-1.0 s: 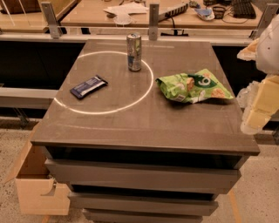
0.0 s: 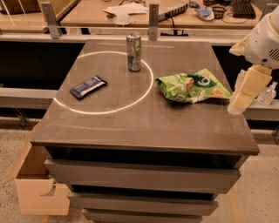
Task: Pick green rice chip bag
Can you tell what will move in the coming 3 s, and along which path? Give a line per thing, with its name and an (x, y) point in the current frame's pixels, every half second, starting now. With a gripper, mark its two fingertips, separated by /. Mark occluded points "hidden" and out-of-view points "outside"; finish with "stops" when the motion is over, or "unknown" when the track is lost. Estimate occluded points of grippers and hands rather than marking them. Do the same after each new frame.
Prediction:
green rice chip bag: (193, 88) (193, 88) (193, 88) (189, 90) (184, 92) (172, 85) (156, 79)
robot gripper: (234, 112)/(230, 51) (219, 107)/(215, 57) (209, 103)/(203, 61) (197, 97)/(191, 69) (185, 91)/(179, 77) (174, 78)/(170, 70) (163, 69)/(160, 62)

